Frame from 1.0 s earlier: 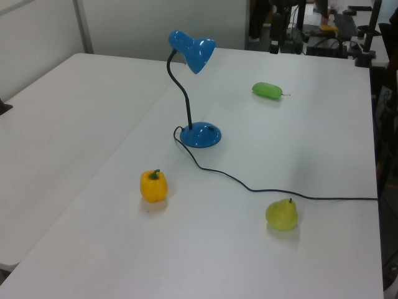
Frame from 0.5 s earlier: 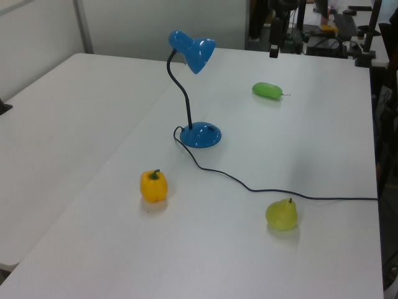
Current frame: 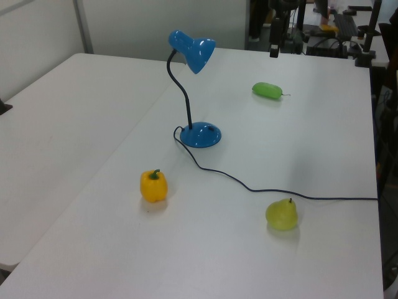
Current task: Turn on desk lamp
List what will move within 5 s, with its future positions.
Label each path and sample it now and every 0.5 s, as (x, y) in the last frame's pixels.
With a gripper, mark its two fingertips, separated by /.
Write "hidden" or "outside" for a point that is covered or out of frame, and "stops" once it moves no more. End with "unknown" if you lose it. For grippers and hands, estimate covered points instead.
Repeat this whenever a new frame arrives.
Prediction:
gripper: (279, 47)/(273, 56) (270, 53)/(268, 56) (269, 57)/(269, 57) (259, 76)/(259, 77) (244, 105)/(244, 105) (225, 118)/(225, 118) (213, 122)/(213, 122) (209, 127)/(209, 127) stops

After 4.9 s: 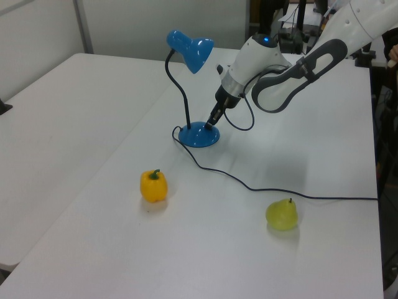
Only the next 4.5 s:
gripper: (207, 127)/(206, 128) (206, 128)/(206, 128) (206, 128)/(206, 128) (206, 125)/(206, 125) (208, 116)/(208, 116) (240, 116)/(240, 116) (281, 82)/(278, 89) (300, 41)/(296, 53) (294, 31)/(287, 38) (284, 35)/(278, 43)

